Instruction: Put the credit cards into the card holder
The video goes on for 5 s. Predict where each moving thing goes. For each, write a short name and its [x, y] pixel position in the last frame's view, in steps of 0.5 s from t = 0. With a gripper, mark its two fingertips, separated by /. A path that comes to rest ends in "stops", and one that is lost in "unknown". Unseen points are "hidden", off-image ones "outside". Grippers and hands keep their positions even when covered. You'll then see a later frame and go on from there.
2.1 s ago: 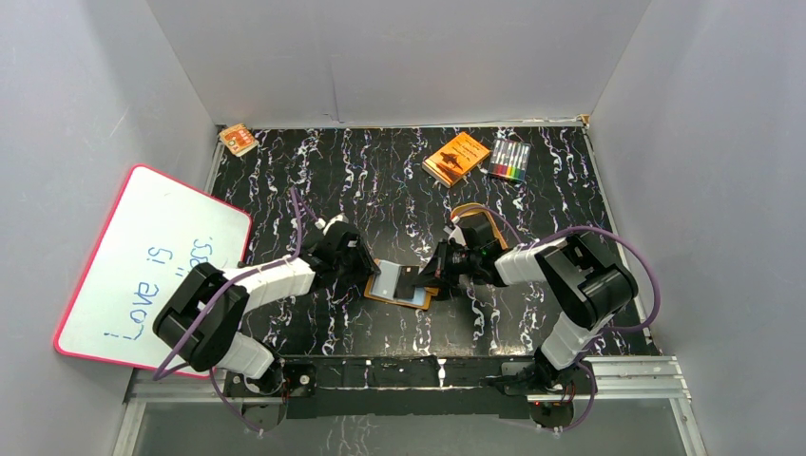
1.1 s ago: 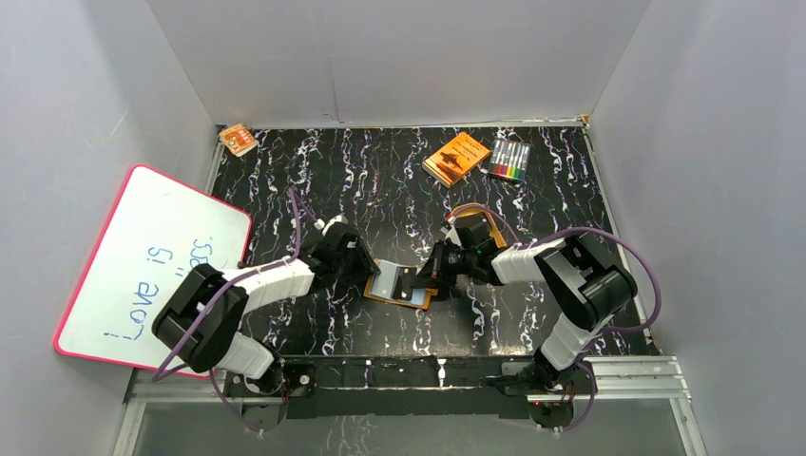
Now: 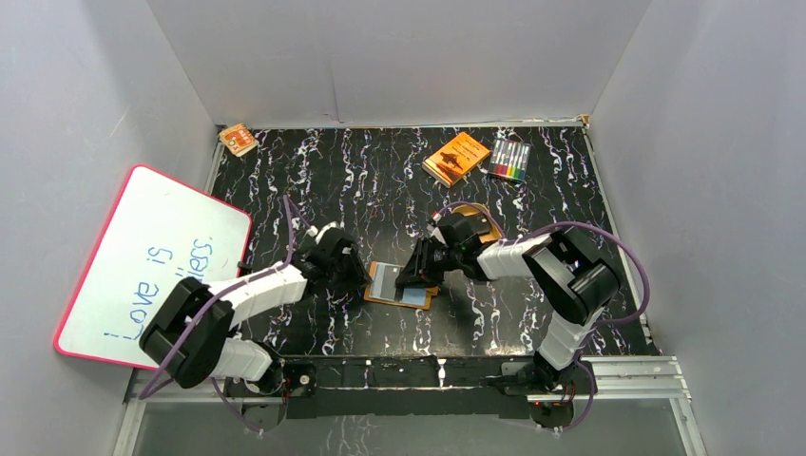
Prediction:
orange card holder: [398, 286] [397, 285] [397, 285] [396, 284] [396, 284] [395, 283] [395, 283] [392, 283] [383, 284] [375, 288] [369, 292]
robot's left gripper: [359, 284]/[368, 280] [357, 285]/[363, 282] [363, 284]/[364, 284] [363, 285]/[363, 285] [359, 288]/[360, 288] [350, 291]/[350, 291] [348, 293]/[348, 292] [347, 293]/[348, 293] [352, 292]/[352, 292] [356, 293]/[356, 293] [337, 295]/[340, 293]
robot's right gripper: [396, 280]/[403, 284] [394, 280]/[401, 284] [388, 280]/[395, 283] [384, 279]/[393, 283] [389, 273]/[404, 277] [414, 278]/[434, 276] [421, 285]/[441, 281] [433, 276]/[433, 276] [396, 271]/[396, 271] [374, 279]/[374, 279] [356, 280]/[378, 280]

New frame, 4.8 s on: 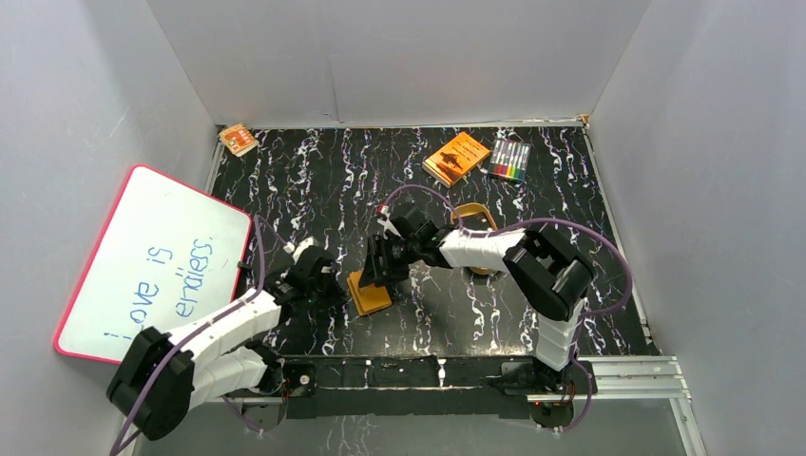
orange card holder: [369, 292] [369, 291] [369, 291] [368, 292] [366, 293] [366, 291] [366, 290] [366, 290] [364, 290] [362, 290] [371, 258]
robot's left gripper: [345, 296]/[345, 295] [331, 284]/[340, 279] [331, 268]/[343, 261] [339, 271]/[353, 261] [341, 289]/[356, 281] [348, 286]/[353, 283] [348, 286]/[351, 284] [347, 287]/[349, 285] [345, 288]/[347, 287] [344, 289]/[346, 287] [315, 264]/[341, 241]
robot's right gripper: [360, 283]/[375, 284] [365, 272]/[387, 269] [387, 286]/[392, 285] [368, 301]/[373, 299] [365, 302]/[372, 300] [369, 299]/[382, 296] [380, 294]/[397, 298] [370, 293]/[385, 300] [365, 297]/[375, 303] [365, 303]/[366, 304] [380, 275]/[383, 275]

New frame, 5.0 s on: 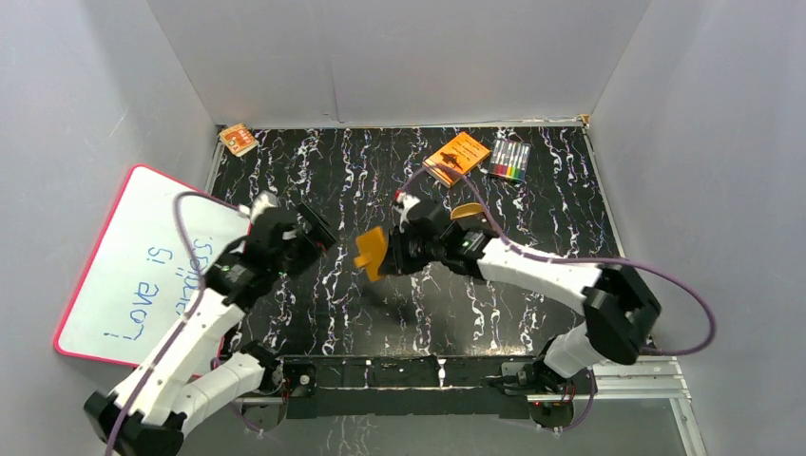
orange card holder: [373, 253] hidden [433, 177] [440, 173] [437, 172] [431, 174] [382, 177] [379, 219] [404, 251] [408, 260] [409, 260]
robot's left gripper: [314, 256]/[338, 233] [319, 174]/[342, 152] [375, 167]/[390, 153] [412, 190]/[426, 182] [416, 187]/[428, 180] [425, 178]/[427, 177] [392, 181]/[394, 180] [368, 222]/[372, 222] [394, 252]/[396, 254] [396, 260]/[397, 262] [396, 260]/[398, 262]
robot's right gripper: [382, 270]/[385, 269] [446, 187]/[450, 184] [456, 179]/[458, 177] [460, 178]/[462, 176] [455, 179]/[457, 177] [453, 181]/[455, 179] [415, 204]/[443, 172] [424, 186]/[455, 169] [441, 215]/[465, 190] [433, 242]/[446, 220] [427, 242]/[437, 226]

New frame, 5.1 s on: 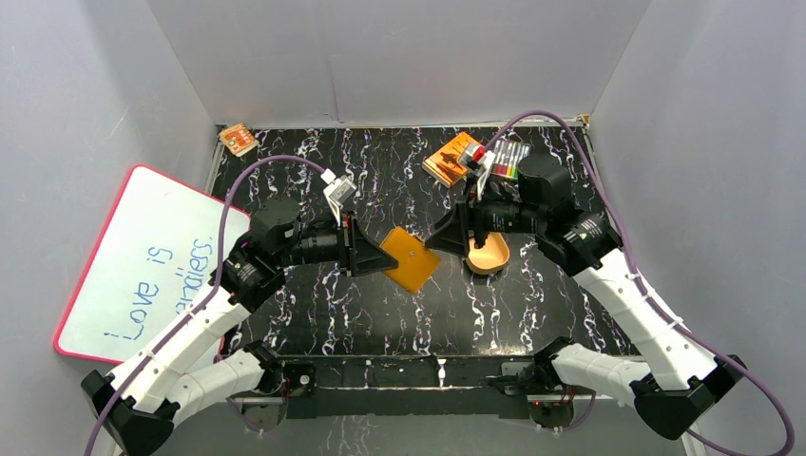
robot's right gripper: [424, 242]/[434, 226] [416, 245]/[421, 235] [425, 232]/[427, 231] [424, 238]/[433, 225] [418, 243]/[424, 234] [417, 241]/[419, 238] [428, 233]/[428, 233] [421, 249]/[427, 237] [430, 253]/[442, 237] [420, 240]/[430, 229] [417, 238]/[424, 230]

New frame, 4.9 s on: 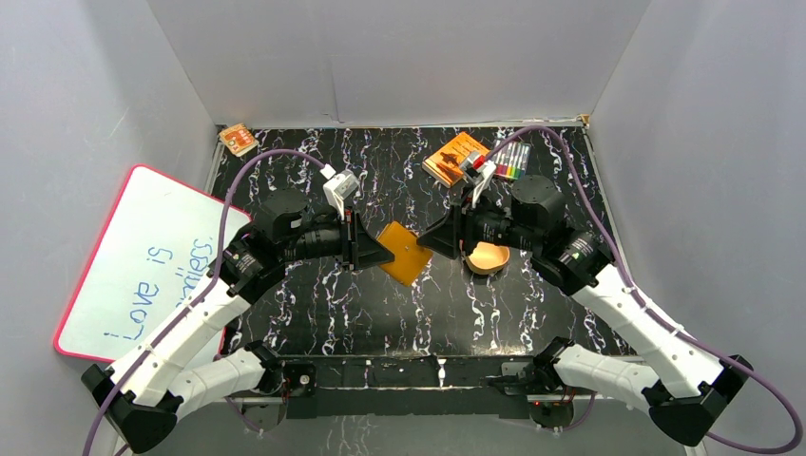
robot's right gripper: [417, 238]/[425, 229] [418, 237]/[423, 232] [419, 239]/[423, 236] [423, 238]/[423, 238] [427, 234]/[427, 234] [421, 241]/[421, 241] [417, 241]/[417, 241] [415, 240]/[415, 240] [414, 239]/[414, 239] [412, 240]/[412, 240] [409, 244]/[409, 244]

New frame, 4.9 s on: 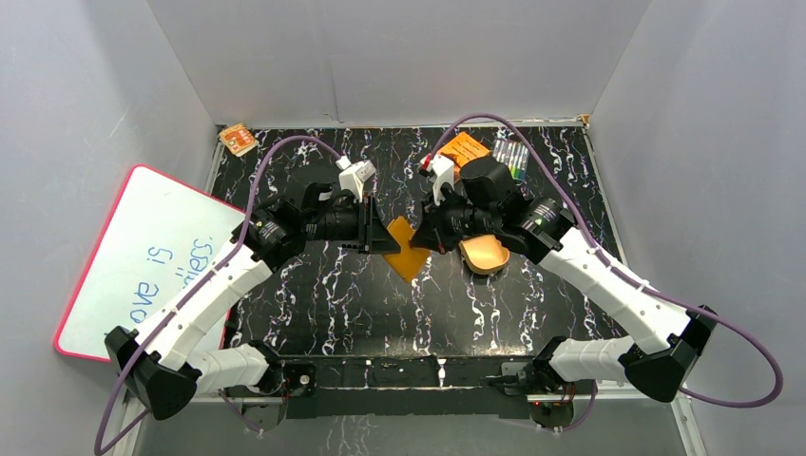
orange card holder: [404, 249] [402, 254] [401, 256] [401, 253] [399, 253] [399, 253] [399, 254] [394, 269] [394, 278] stops
robot's left gripper: [397, 248]/[400, 248] [396, 253]/[399, 253] [395, 255]/[398, 255] [396, 252]/[398, 252] [394, 252]/[397, 252] [393, 253]/[396, 253] [394, 251]/[397, 251] [378, 273]/[379, 276] [383, 275]/[383, 280] stops
robot's right gripper: [410, 243]/[410, 243] [407, 249]/[407, 249] [405, 251]/[405, 251] [404, 250]/[404, 250] [403, 249]/[403, 249] [401, 252]/[402, 252] [391, 277]/[402, 263] [427, 270]/[441, 239] [408, 293]/[409, 263] [409, 291]/[408, 273] [404, 290]/[404, 279]

